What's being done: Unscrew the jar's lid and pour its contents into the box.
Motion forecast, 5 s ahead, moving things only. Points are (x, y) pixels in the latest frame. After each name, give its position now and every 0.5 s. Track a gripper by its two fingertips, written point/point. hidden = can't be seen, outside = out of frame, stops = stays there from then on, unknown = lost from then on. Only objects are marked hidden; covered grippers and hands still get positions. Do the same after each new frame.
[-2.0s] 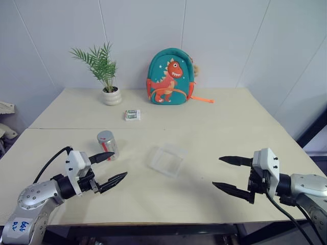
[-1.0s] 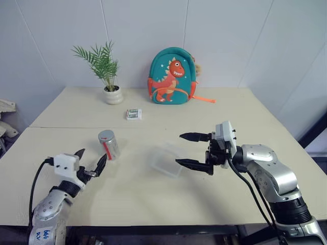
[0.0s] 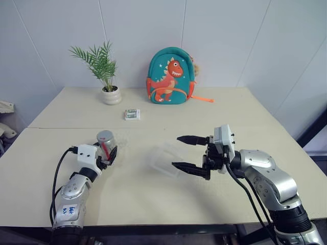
silver can-shaped jar: (107, 146) (118, 144) (140, 151) (153, 154) (154, 154) (155, 155) (158, 166) (157, 169) (158, 168) (157, 162) (159, 158)
round gray lid: (105, 136) (115, 135) (139, 141) (151, 143) (153, 143) (154, 144) (158, 153) (158, 155) (158, 154) (157, 149) (158, 145)
left gripper: (100, 141)/(117, 145) (111, 140)/(123, 145) (135, 145)/(143, 155) (147, 148)/(153, 160) (149, 148)/(157, 158) (150, 149)/(159, 160) (154, 157)/(159, 171) (153, 159)/(158, 173) (154, 158)/(159, 172) (153, 153)/(159, 166) (153, 150)/(161, 161)
right gripper: (177, 138)/(171, 163) (177, 137)/(170, 160) (161, 134)/(151, 156) (153, 133)/(140, 153) (151, 132)/(140, 146) (151, 133)/(143, 147) (149, 144)/(151, 161) (149, 141)/(152, 160) (151, 133)/(153, 155) (152, 127)/(152, 149) (152, 125)/(150, 147)

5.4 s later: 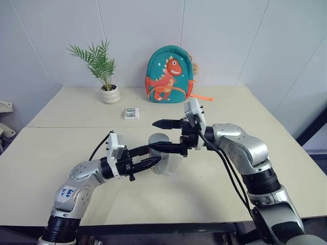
right gripper: (152, 124)/(148, 145) (170, 121)/(165, 138) (165, 120)/(160, 138) (148, 126)/(143, 148) (157, 125)/(151, 145) (172, 122)/(167, 140) (185, 118)/(180, 134) (163, 127)/(161, 147) (152, 132)/(150, 154) (149, 132)/(148, 150) (149, 113)/(148, 126)

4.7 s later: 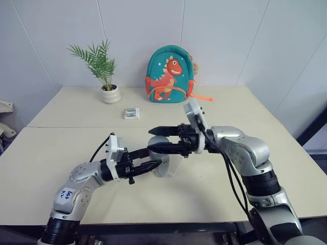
silver can-shaped jar: (159, 157) (159, 157) (159, 157) (160, 157) (160, 157) (157, 155) (151, 150) (150, 145) (140, 133) (140, 125) (151, 121)
round gray lid: (159, 143) (159, 143) (158, 143) (159, 143) (160, 130) (184, 123) (217, 148) (216, 155) (217, 157) stops
left gripper: (154, 150)/(162, 161) (154, 150)/(162, 161) (154, 150)/(162, 161) (154, 150)/(163, 160) (155, 150)/(163, 160) (151, 148)/(160, 159) (145, 143)/(155, 153) (144, 139)/(154, 147) (134, 128)/(144, 135) (136, 120)/(144, 126) (147, 117)/(155, 122)
right gripper: (148, 132)/(147, 147) (150, 118)/(149, 133) (150, 127)/(148, 149) (148, 133)/(147, 153) (149, 122)/(148, 135) (176, 116)/(172, 125) (215, 140)/(205, 146) (217, 144)/(206, 150) (219, 132)/(210, 149) (221, 127)/(212, 148) (221, 129)/(211, 149)

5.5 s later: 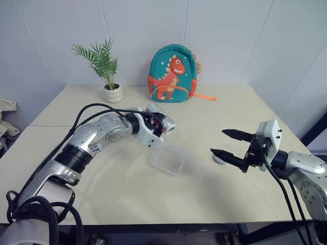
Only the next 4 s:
silver can-shaped jar: (161, 118) (165, 122) (156, 121) (114, 124) (78, 136) (76, 144) (74, 148) (71, 148) (69, 150)
round gray lid: (220, 158) (221, 158) (220, 157) (217, 156) (216, 156) stops
left gripper: (159, 115)/(166, 117) (162, 120)/(171, 123) (151, 119)/(162, 124) (106, 121)/(119, 126) (68, 134)/(82, 133) (66, 142)/(81, 142) (60, 148)/(83, 149) (66, 156)/(88, 166) (95, 154)/(105, 178)
right gripper: (222, 131)/(210, 149) (216, 126)/(205, 142) (211, 124)/(200, 139) (201, 122)/(191, 139) (188, 123)/(182, 143) (181, 131)/(177, 154) (182, 132)/(178, 155) (186, 135)/(183, 158) (197, 139)/(195, 162)

